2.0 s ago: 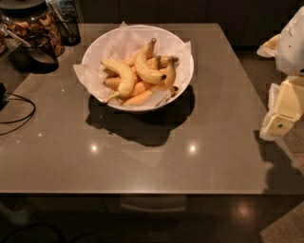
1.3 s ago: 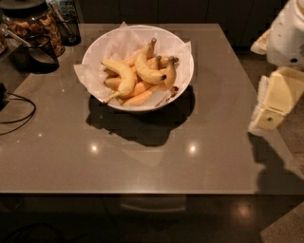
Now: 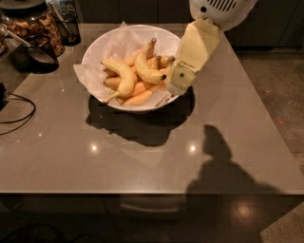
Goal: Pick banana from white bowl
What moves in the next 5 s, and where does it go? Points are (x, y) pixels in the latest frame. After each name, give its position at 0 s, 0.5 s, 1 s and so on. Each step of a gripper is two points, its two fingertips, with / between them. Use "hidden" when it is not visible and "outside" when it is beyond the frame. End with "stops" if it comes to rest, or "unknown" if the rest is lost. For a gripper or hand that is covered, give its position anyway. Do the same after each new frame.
robot gripper: (173, 93)/(199, 24) (147, 73)/(189, 20) (128, 65)/(178, 24) (123, 62)/(173, 23) (119, 61)/(169, 27) (119, 62)/(167, 32) (123, 65)/(171, 38) (128, 69)/(168, 46) (129, 71)/(166, 49) (131, 72)/(164, 53) (133, 73)/(161, 56)

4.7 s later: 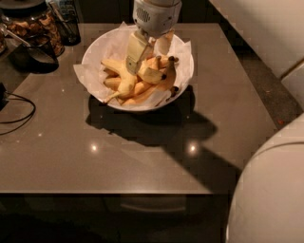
curved yellow banana: (147, 66) (147, 66) (147, 66) (147, 66) (147, 66) (147, 66) (148, 66) (149, 64) (151, 62) (153, 57) (155, 47)
robot gripper: (132, 73)/(164, 54) (134, 73)/(160, 58) (136, 73)/(155, 62) (136, 76)/(154, 64) (134, 79)/(154, 65) (135, 80)/(153, 67) (137, 78)/(151, 69) (138, 77)/(151, 67) (141, 76)/(153, 65) (144, 71)/(155, 60) (146, 61)/(156, 51)

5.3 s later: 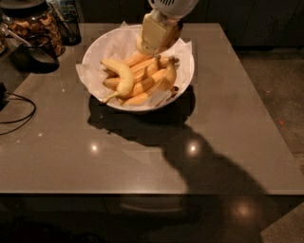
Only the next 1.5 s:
curved yellow banana: (157, 41) (164, 46) (170, 51) (174, 63)
robot gripper: (147, 54)/(157, 44) (155, 59)/(164, 49) (162, 65)/(171, 53) (167, 77)/(176, 64)

